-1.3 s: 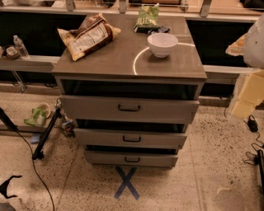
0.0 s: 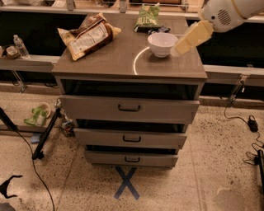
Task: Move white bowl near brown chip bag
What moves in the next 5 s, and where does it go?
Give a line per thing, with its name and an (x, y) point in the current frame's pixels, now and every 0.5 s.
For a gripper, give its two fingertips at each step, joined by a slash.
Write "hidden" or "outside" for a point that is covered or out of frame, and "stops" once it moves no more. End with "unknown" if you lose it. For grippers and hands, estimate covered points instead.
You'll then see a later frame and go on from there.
white bowl: (163, 45) (163, 45) (163, 45) (163, 45) (163, 45) (163, 45) (163, 45) (163, 45) (156, 41) (139, 30) (123, 26)
robot gripper: (174, 54)/(178, 36) (171, 51)/(176, 34) (163, 51)/(169, 35) (156, 53)/(162, 36) (150, 54)/(156, 37) (147, 55)/(153, 37) (144, 56)/(151, 37) (147, 53)/(151, 40) (144, 46)/(148, 37) (129, 38)/(133, 30) (115, 36)/(119, 28)

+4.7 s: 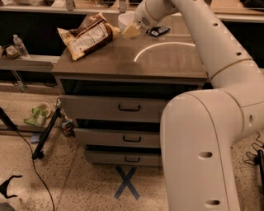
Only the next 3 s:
white bowl: (133, 26) (120, 29) (111, 37) (107, 42) (107, 44) (108, 46) (108, 46)
robot gripper: (125, 35)/(128, 27) (112, 39)/(116, 31) (104, 47)/(107, 38) (101, 56)/(103, 41) (102, 59)/(103, 37) (110, 55)/(109, 33) (123, 44)/(120, 28)

